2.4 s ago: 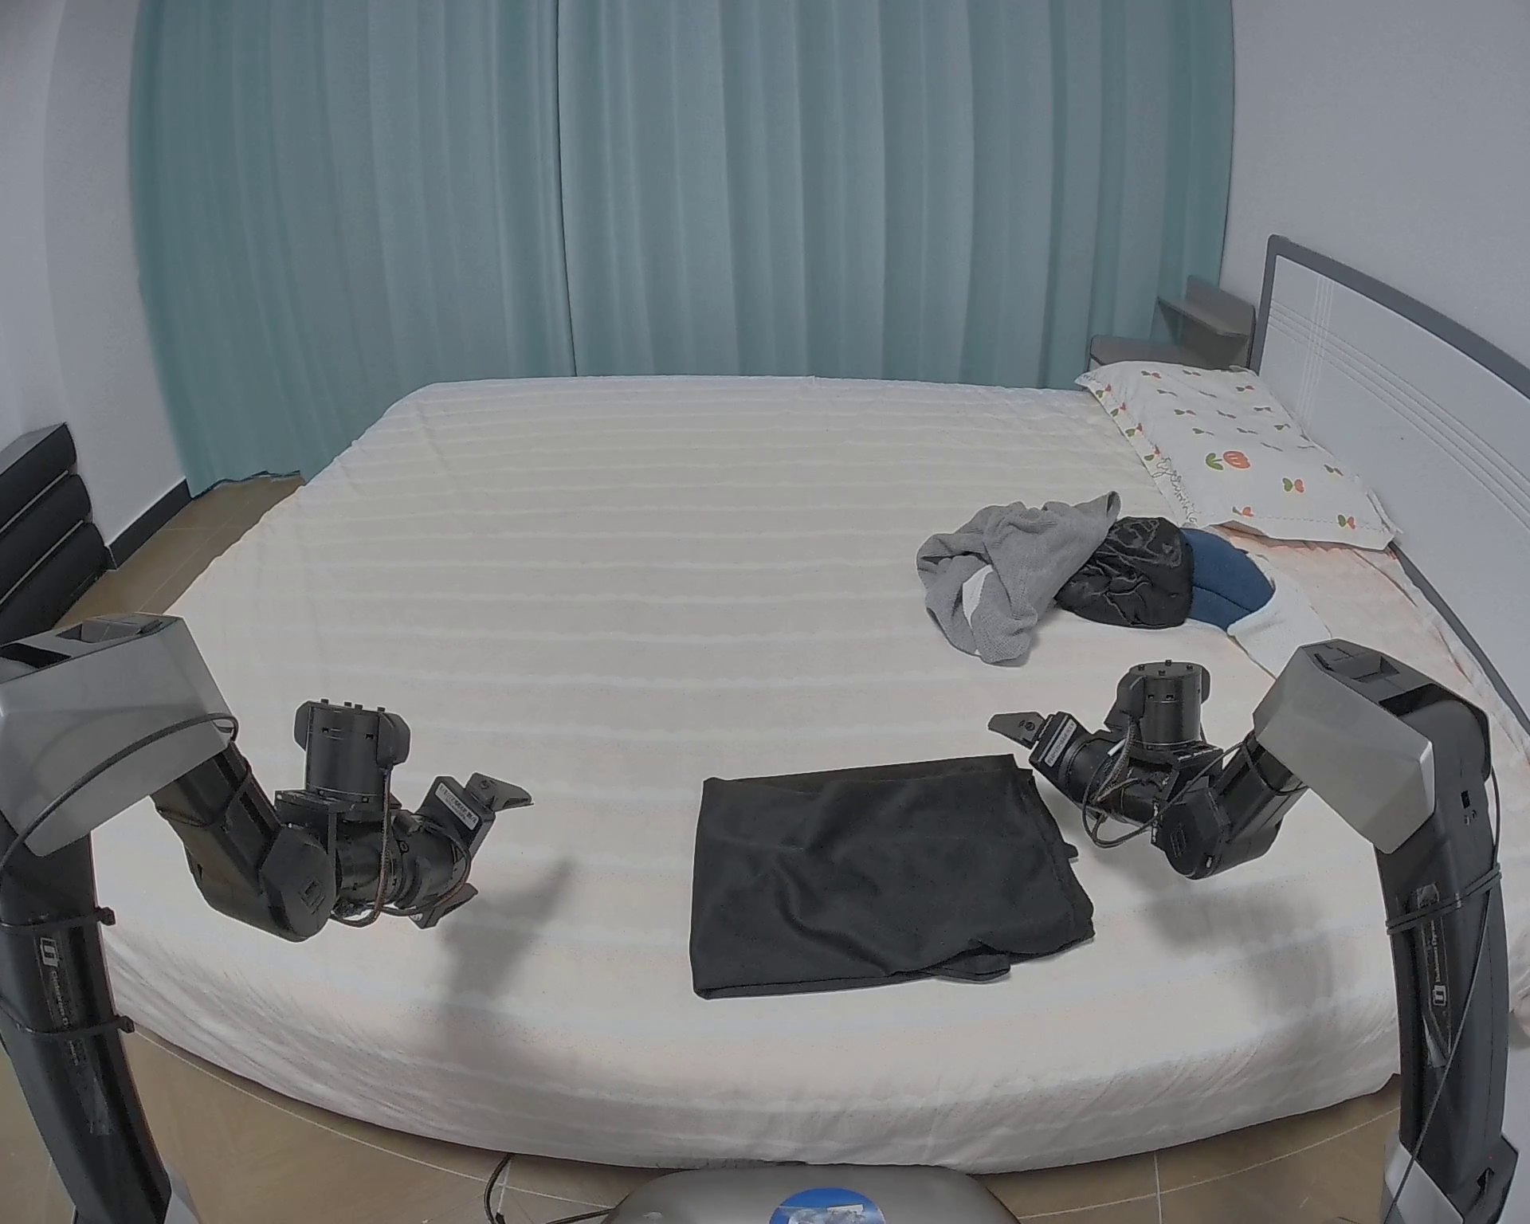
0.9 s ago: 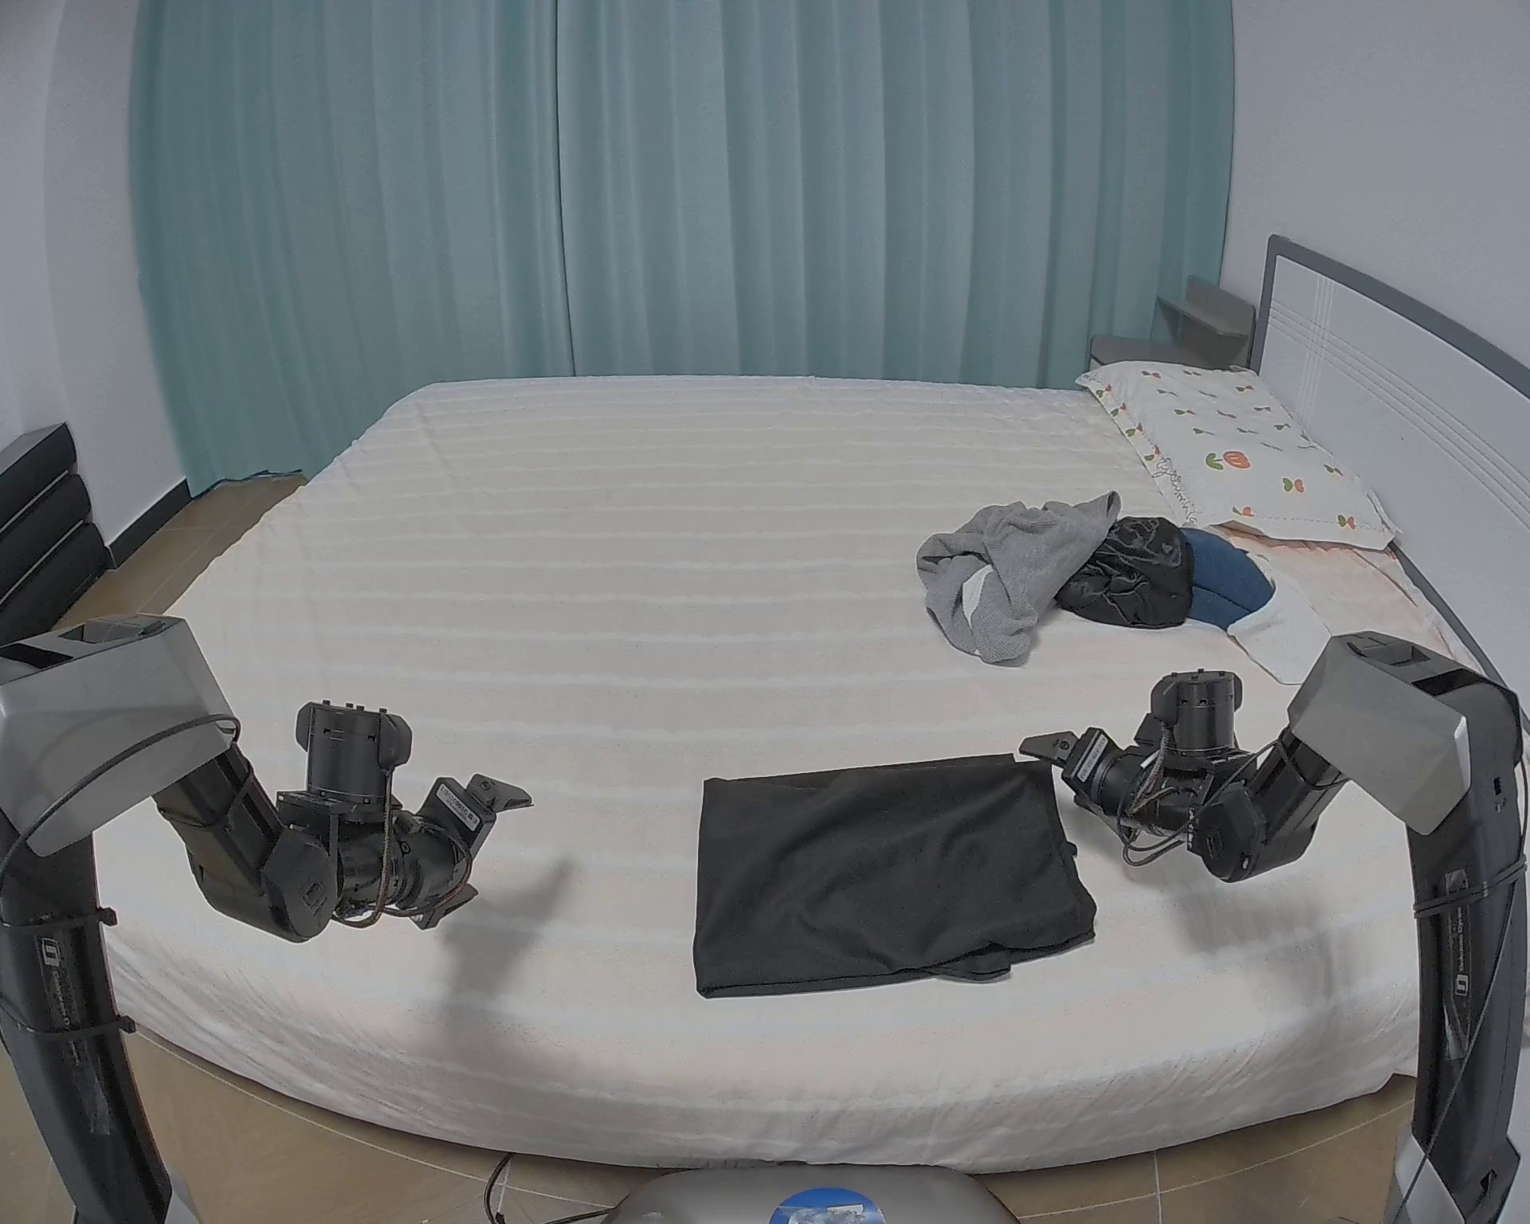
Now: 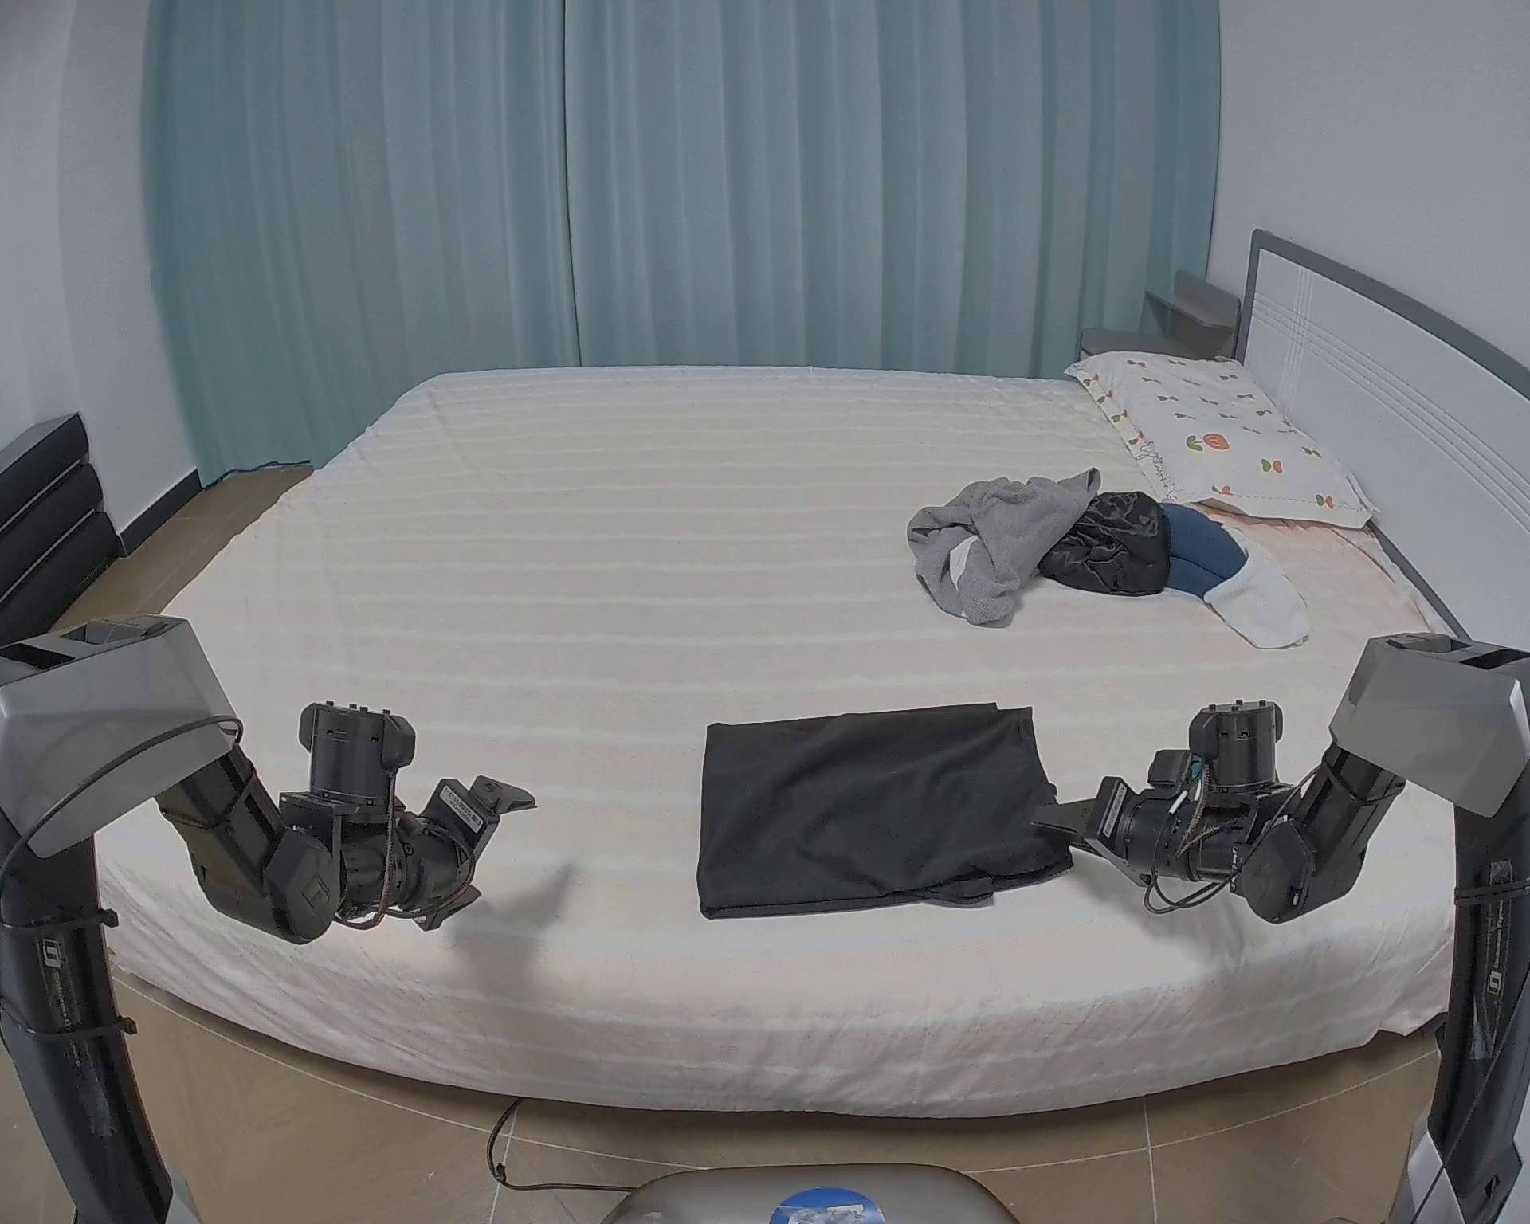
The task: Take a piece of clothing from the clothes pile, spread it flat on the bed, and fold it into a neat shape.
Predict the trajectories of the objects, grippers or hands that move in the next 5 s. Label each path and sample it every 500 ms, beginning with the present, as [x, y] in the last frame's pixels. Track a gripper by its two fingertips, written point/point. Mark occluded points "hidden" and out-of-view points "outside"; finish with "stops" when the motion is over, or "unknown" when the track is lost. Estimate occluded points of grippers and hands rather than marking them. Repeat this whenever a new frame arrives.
folded black garment: [875, 813] [879, 813] [873, 813] [865, 813] [857, 813] [839, 828] [817, 847] [796, 866] [789, 882] [786, 897] [785, 908]
robot's left gripper: [477, 890]/[530, 804] [477, 890]/[530, 804] [477, 890]/[530, 803] [478, 889]/[530, 801] [478, 886]/[530, 798] [480, 889]/[533, 802] [496, 890]/[551, 803] [508, 882]/[565, 796] [511, 879]/[568, 794] [518, 884]/[576, 800] [518, 887]/[577, 804]
robot's right gripper: [1040, 804]/[1064, 825] [1077, 823]/[1080, 825] [1089, 832]/[1092, 834] [1065, 811]/[1117, 843] [1065, 780]/[1121, 823] [1059, 773]/[1115, 816] [1048, 780]/[1105, 822] [1022, 746]/[1078, 801] [975, 746]/[1032, 801] [939, 741]/[998, 792] [908, 761]/[969, 806]

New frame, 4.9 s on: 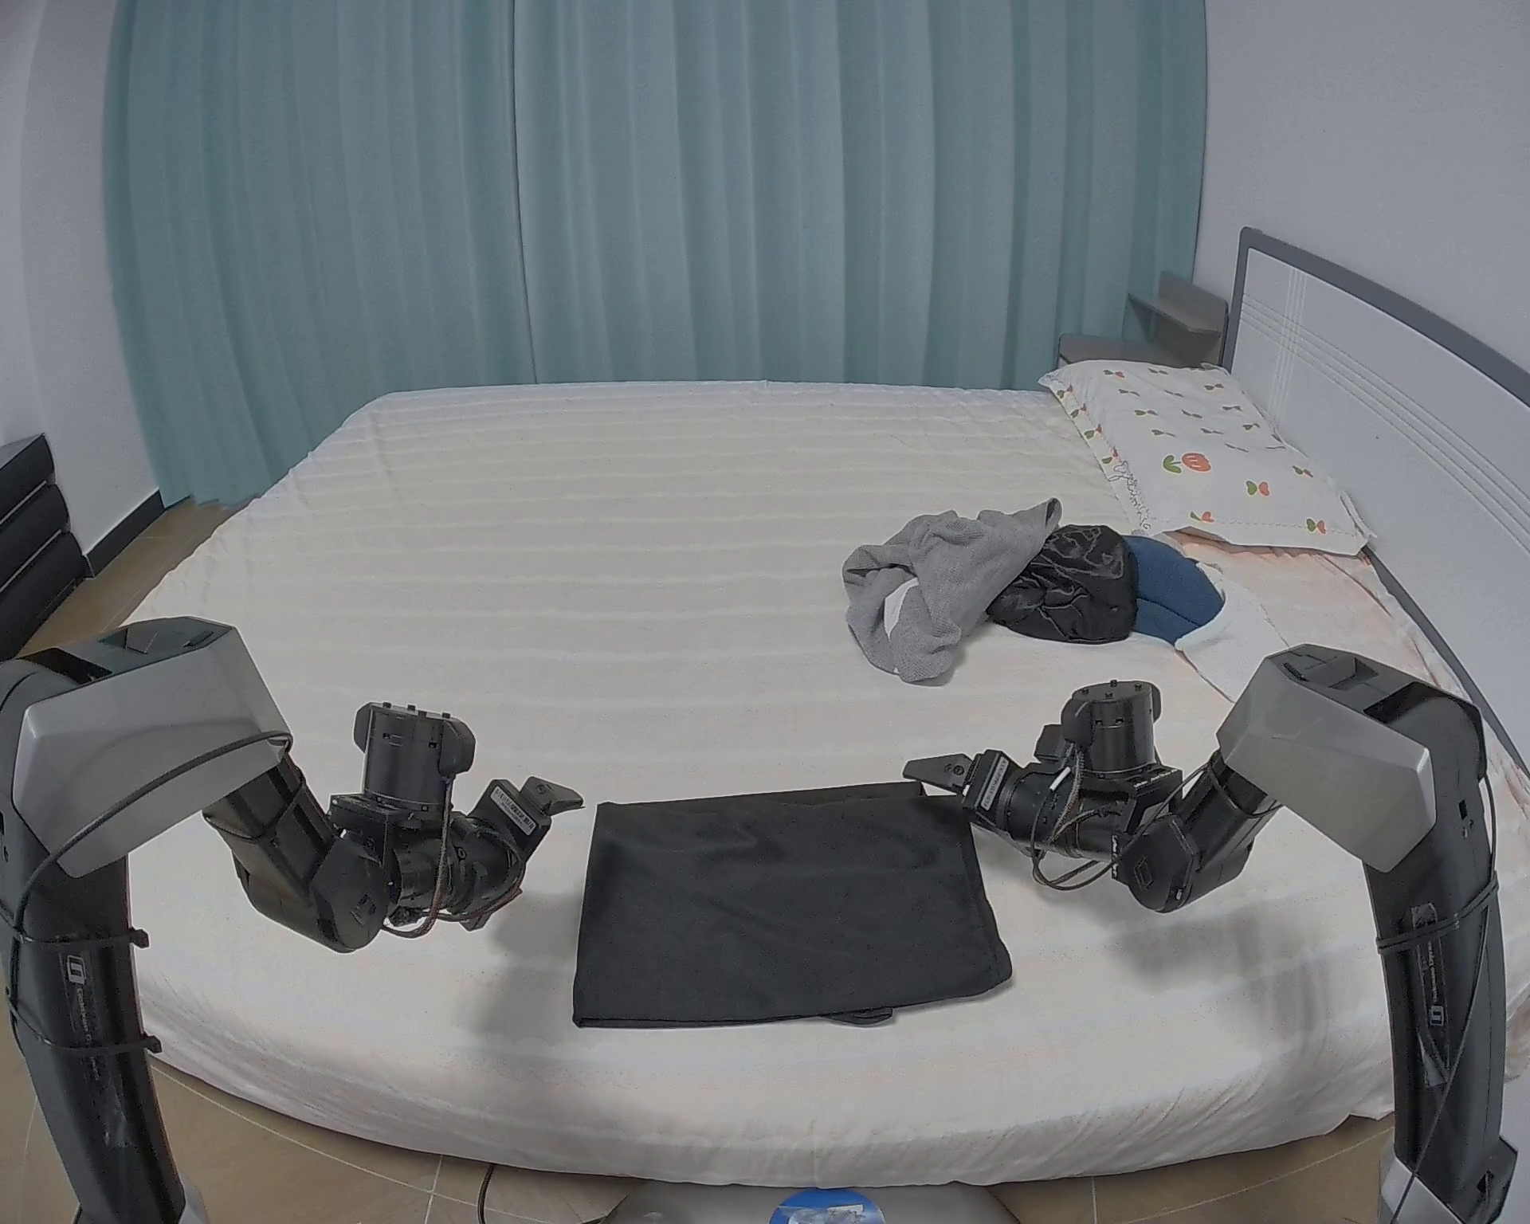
robot's left gripper: [518, 887]/[577, 803] [516, 887]/[576, 803] [536, 870]/[597, 788] [584, 826]/[653, 755] [589, 827]/[649, 774] [609, 806]/[613, 802] [607, 811]/[611, 807] [573, 839]/[644, 774] [550, 863]/[614, 788] [521, 840]/[579, 760] [521, 838]/[579, 759]
robot's right gripper: [911, 758]/[973, 804] [945, 784]/[949, 786] [962, 766]/[965, 768] [957, 770]/[960, 773] [957, 770]/[960, 772] [959, 766]/[962, 769] [954, 768]/[957, 771] [944, 755]/[1005, 804] [980, 840]/[1041, 883] [1000, 925]/[1012, 929] [1015, 938]/[1019, 939]

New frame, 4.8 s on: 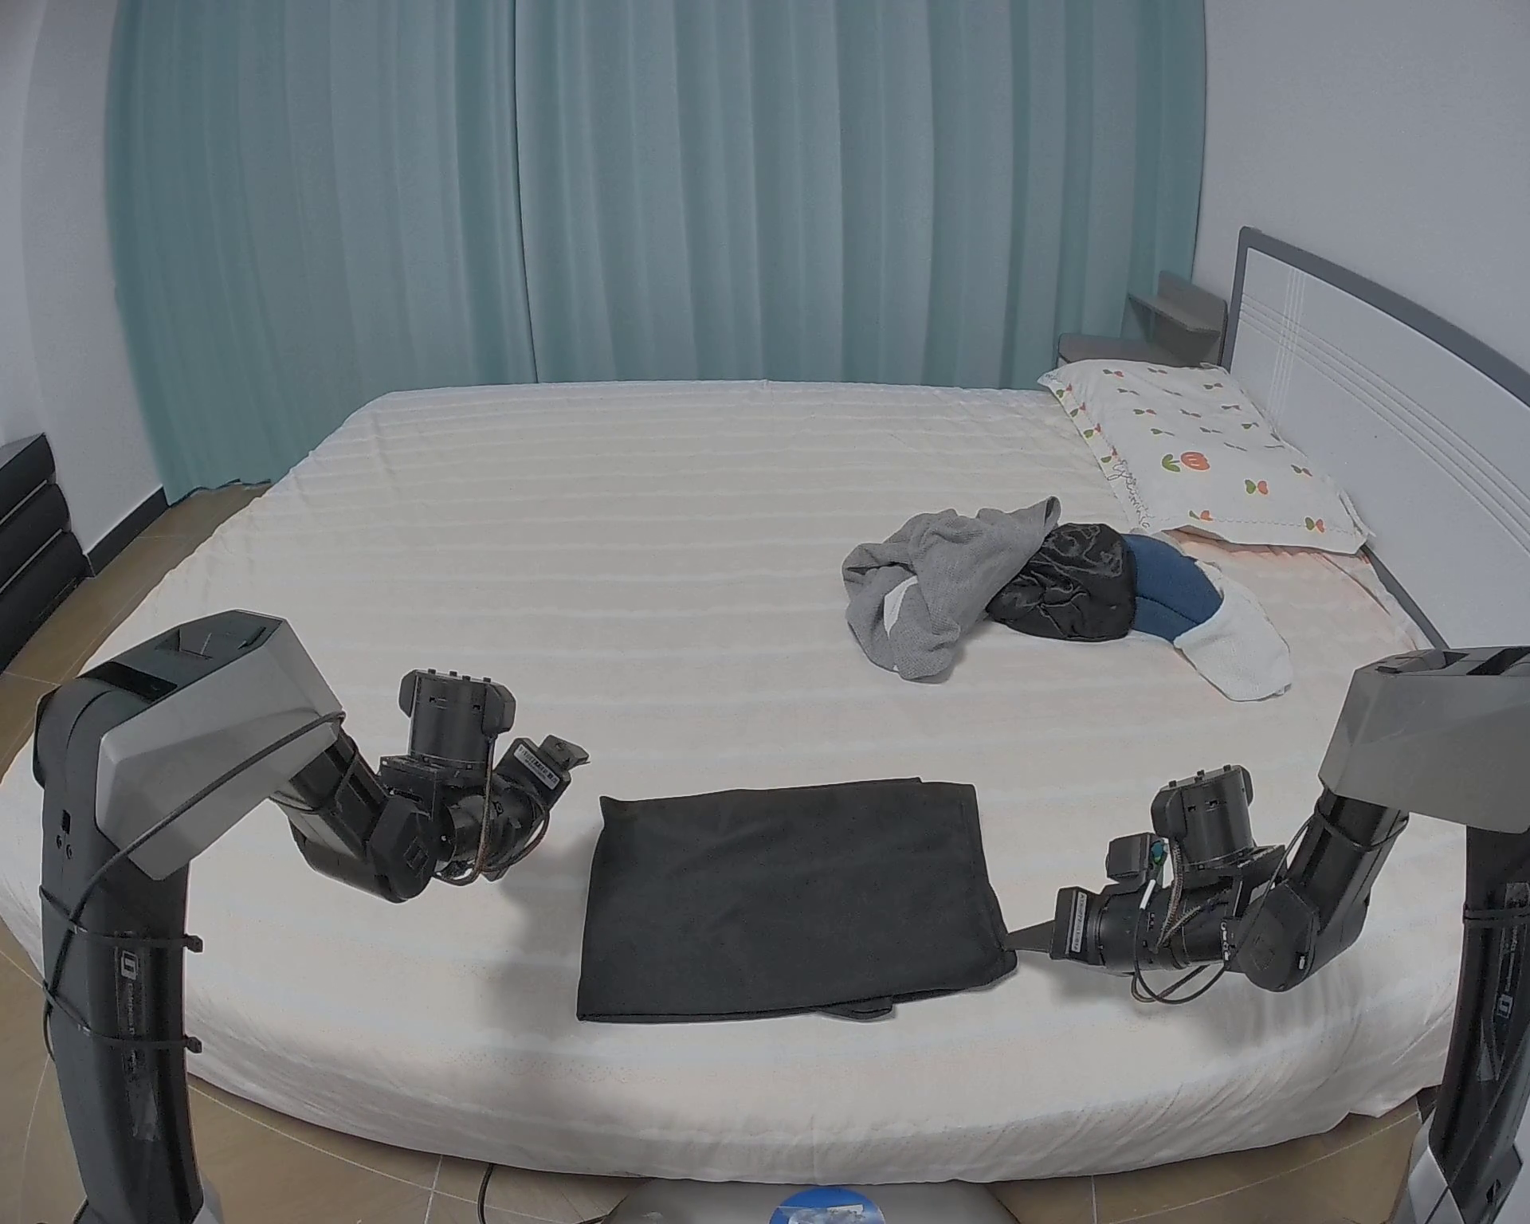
folded black garment: [789, 904] [793, 904] [796, 904] [796, 904] [796, 903] [794, 902] [794, 901] [792, 890] [782, 868] stops
robot's left gripper: [521, 838]/[579, 759] [521, 839]/[579, 760] [527, 856]/[591, 781] [567, 887]/[649, 844] [582, 904]/[666, 865] [625, 887]/[632, 884] [620, 876]/[626, 873] [618, 878]/[624, 874] [602, 843]/[608, 840] [588, 836]/[593, 832] [584, 834]/[590, 830]
robot's right gripper: [1010, 929]/[1014, 930] [1025, 943]/[1028, 944] [996, 916]/[1058, 932] [996, 850]/[1055, 894] stops

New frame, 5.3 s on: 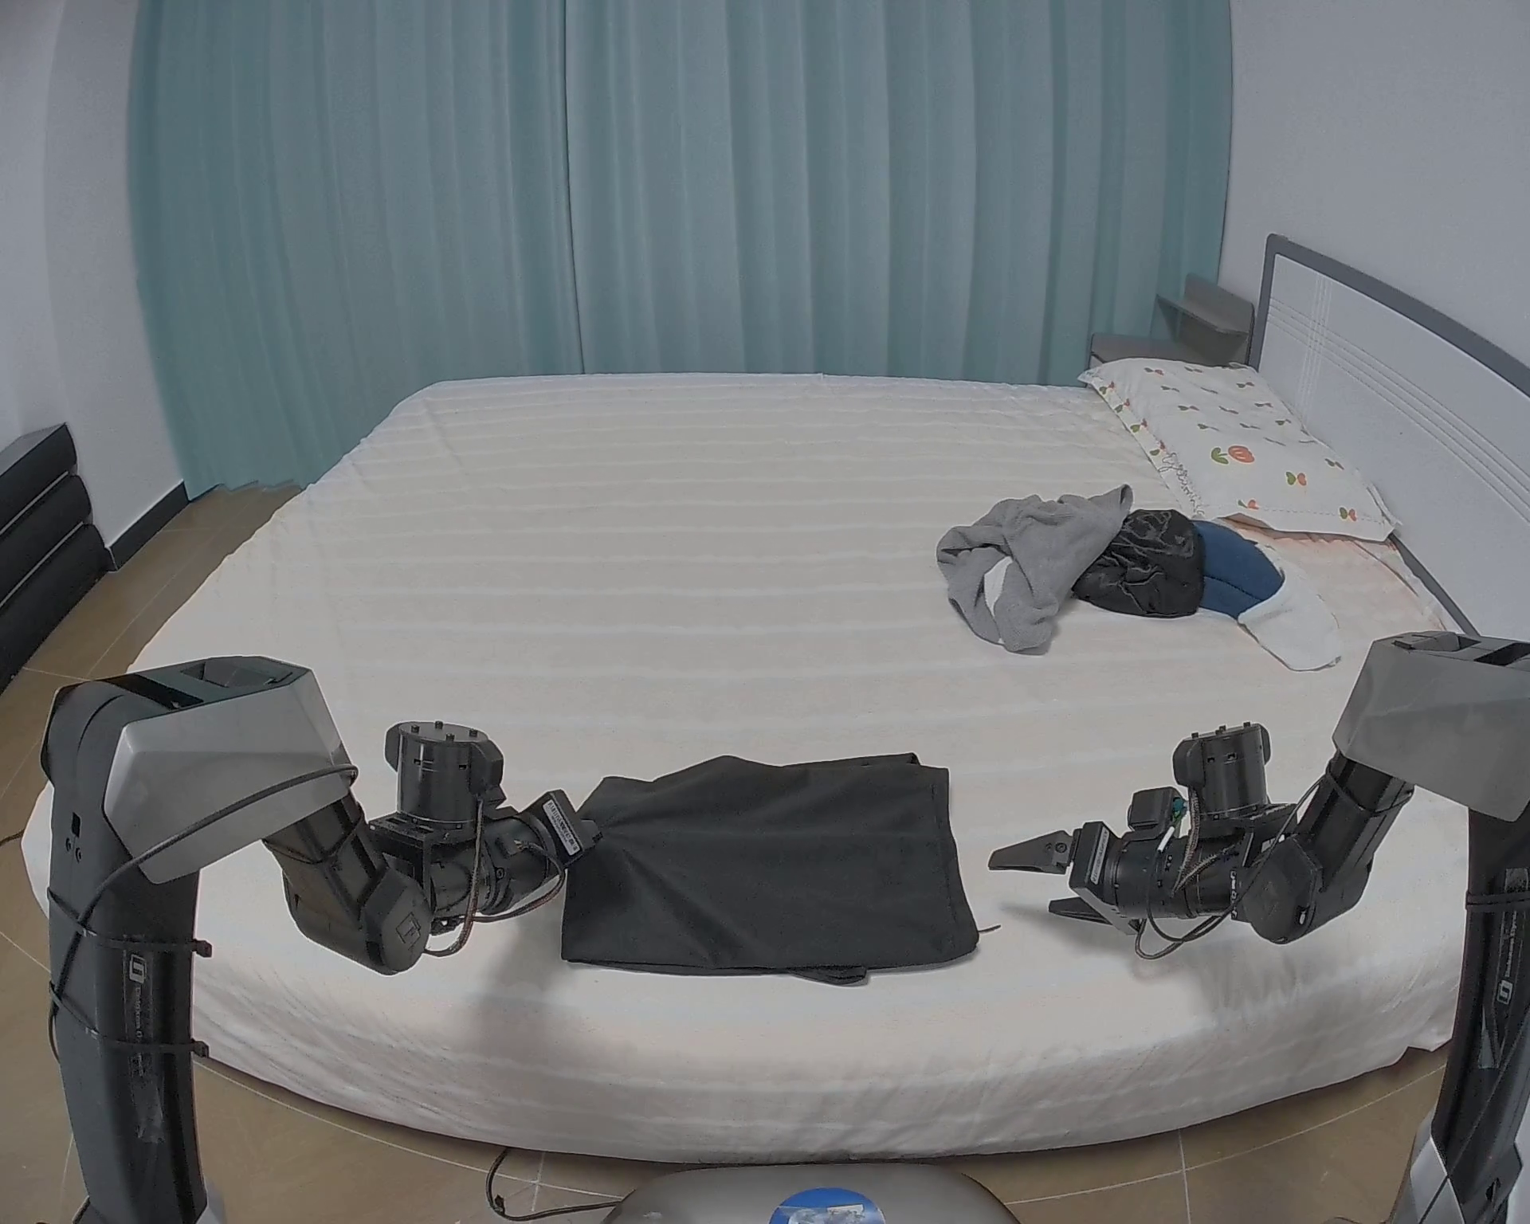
robot's left gripper: [583, 833]/[589, 829] [583, 832]/[588, 828] [577, 832]/[583, 828] [571, 846]/[577, 842] [559, 876]/[601, 848] [527, 893]/[595, 831] [413, 825]/[483, 755] [277, 753]/[365, 690] [104, 843]/[195, 831] [20, 946]/[100, 977] outside/[77, 1028]
robot's right gripper: [995, 849]/[1053, 894] [995, 850]/[1053, 895] [993, 853]/[1052, 897] [995, 853]/[1053, 898] [996, 852]/[1054, 896] [1000, 841]/[1061, 884] [1043, 755]/[1114, 800] [1182, 690]/[1256, 732] [1351, 725]/[1409, 755] [1405, 934]/[1460, 914] [1439, 1023]/[1517, 953]

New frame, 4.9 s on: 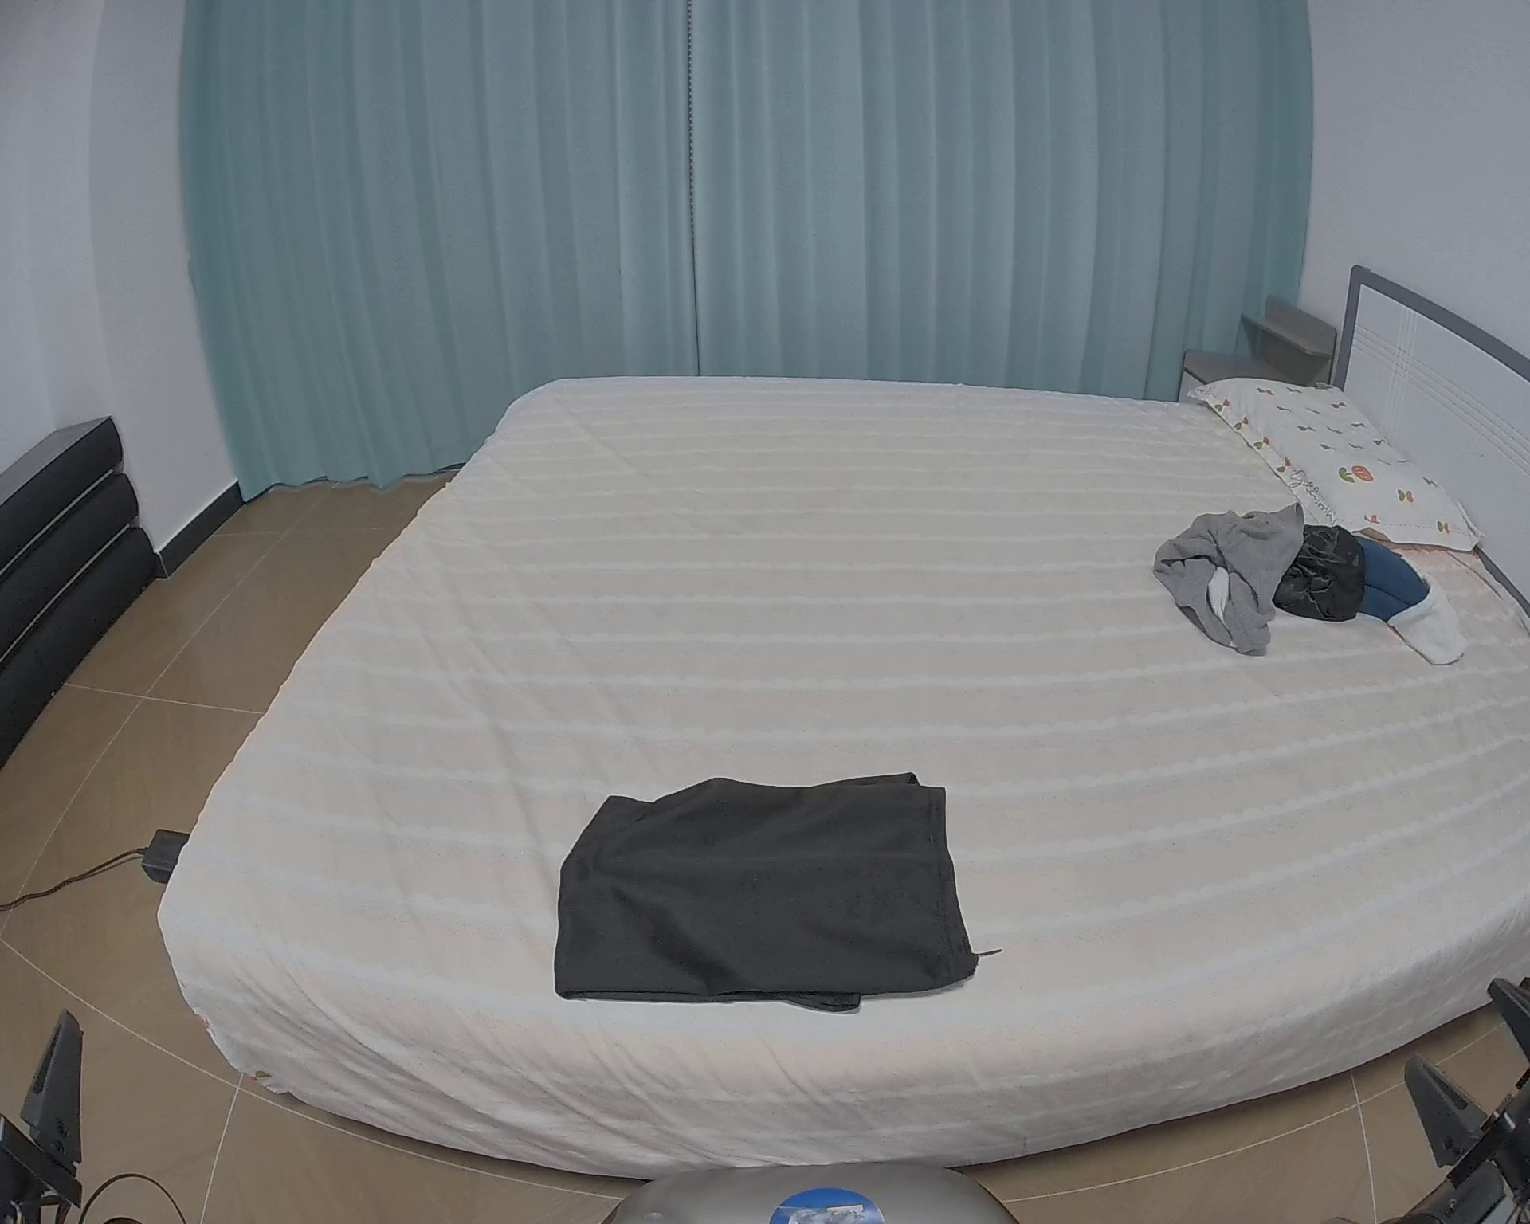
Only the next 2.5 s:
robot's left gripper: outside/[73, 1017] [3, 971]/[94, 1010] [49, 999]/[161, 1061] [74, 1014]/[191, 1087] [84, 1025]/[196, 1091] [82, 1024]/[194, 1088]
robot's right gripper: [1422, 1045]/[1496, 978] [1444, 1007]/[1525, 953] [1456, 1001]/outside [1441, 1012]/[1528, 952] [1418, 1049]/[1503, 982] [1428, 1039]/[1515, 972]

